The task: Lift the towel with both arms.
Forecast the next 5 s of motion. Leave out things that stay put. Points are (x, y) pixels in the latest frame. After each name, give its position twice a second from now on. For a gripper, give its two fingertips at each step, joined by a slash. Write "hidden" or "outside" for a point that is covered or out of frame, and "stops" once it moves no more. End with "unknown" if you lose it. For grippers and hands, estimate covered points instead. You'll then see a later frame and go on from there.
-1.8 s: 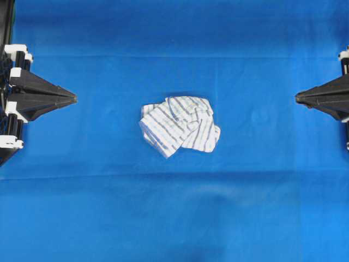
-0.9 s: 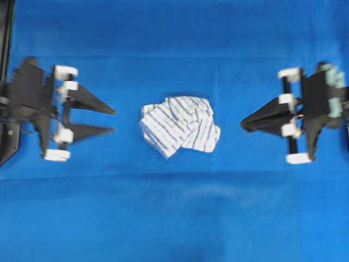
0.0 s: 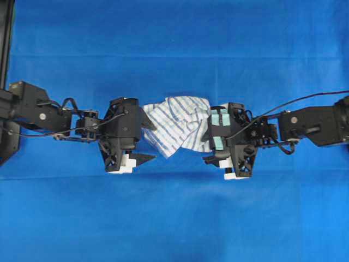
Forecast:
blue-striped white towel: (180, 125) (181, 124) (179, 123) (175, 122) (174, 110) (174, 103) (174, 109) (171, 123) (170, 128) stops
robot's left gripper: (159, 127)/(156, 160) (159, 135)/(159, 145) (157, 132)/(157, 137) (149, 120)/(148, 125) (131, 96)/(130, 103) (126, 87)/(126, 95) (129, 75)/(126, 110) (132, 69)/(126, 123) (150, 112)/(146, 152) (149, 129)/(145, 163) (151, 133)/(148, 165)
robot's right gripper: (205, 165)/(202, 134) (203, 151)/(202, 140) (201, 148)/(200, 138) (205, 135)/(204, 123) (215, 113)/(214, 98) (221, 104)/(221, 87) (223, 106)/(222, 86) (226, 125)/(224, 72) (213, 148)/(213, 107) (198, 162)/(197, 128) (197, 168)/(196, 135)

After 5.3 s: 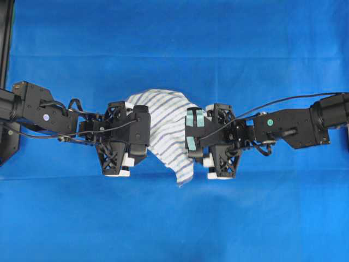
blue-striped white towel: (170, 128) (169, 129) (166, 140) (163, 127) (163, 109) (176, 121) (185, 144) stops
robot's left gripper: (150, 137)/(148, 160) (148, 146)/(148, 149) (147, 135)/(147, 138) (125, 113)/(124, 117) (107, 88)/(106, 93) (114, 71)/(110, 105) (119, 65)/(111, 124) (151, 104)/(145, 150) (163, 135)/(156, 173) (165, 144)/(159, 179) (164, 149)/(159, 176)
robot's right gripper: (196, 165)/(195, 136) (195, 155)/(195, 143) (193, 144)/(193, 129) (202, 122)/(202, 104) (221, 98)/(220, 77) (221, 107)/(220, 65) (216, 114)/(217, 57) (213, 152)/(213, 108) (214, 181)/(211, 144) (213, 187)/(210, 153) (211, 181)/(209, 157)

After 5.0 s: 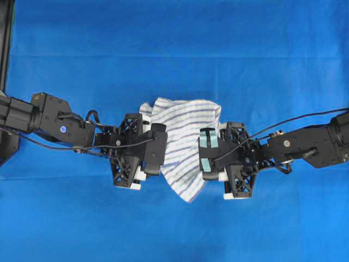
blue-striped white towel: (185, 144) (184, 144) (174, 142) (160, 129) (152, 95) (153, 110) (158, 133) stops
robot's left gripper: (164, 150)/(160, 173) (162, 158)/(161, 161) (153, 139)/(152, 143) (128, 110)/(127, 115) (107, 79)/(107, 84) (110, 77)/(110, 82) (111, 48)/(107, 103) (128, 87)/(125, 131) (134, 115)/(130, 151) (138, 134)/(133, 167) (139, 140)/(135, 165)
robot's right gripper: (210, 179)/(209, 158) (206, 172)/(206, 162) (204, 160)/(203, 147) (202, 119)/(203, 104) (197, 80)/(200, 63) (200, 79)/(202, 60) (197, 88)/(205, 33) (197, 117)/(203, 73) (190, 144)/(193, 109) (186, 155)/(187, 123) (186, 151)/(187, 126)

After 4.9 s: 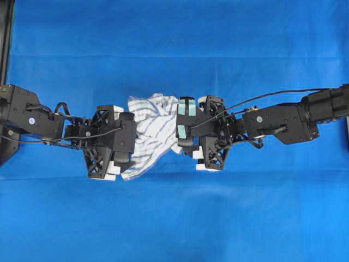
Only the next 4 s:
blue-striped white towel: (157, 133) (154, 131) (154, 121) (153, 93) (151, 64) (154, 73) (160, 111) (163, 121) (164, 123)
robot's left gripper: (139, 138)/(134, 168) (136, 150)/(135, 155) (138, 139)/(137, 145) (122, 92)/(121, 99) (112, 62)/(111, 71) (116, 62)/(115, 71) (110, 29)/(107, 91) (122, 51)/(120, 106) (125, 74)/(124, 121)
robot's right gripper: (186, 154)/(187, 124) (186, 142)/(187, 131) (187, 125)/(188, 112) (199, 86)/(202, 71) (209, 54)/(213, 35) (210, 63)/(214, 43) (207, 79)/(218, 22) (205, 94)/(214, 42) (200, 123)/(205, 80)

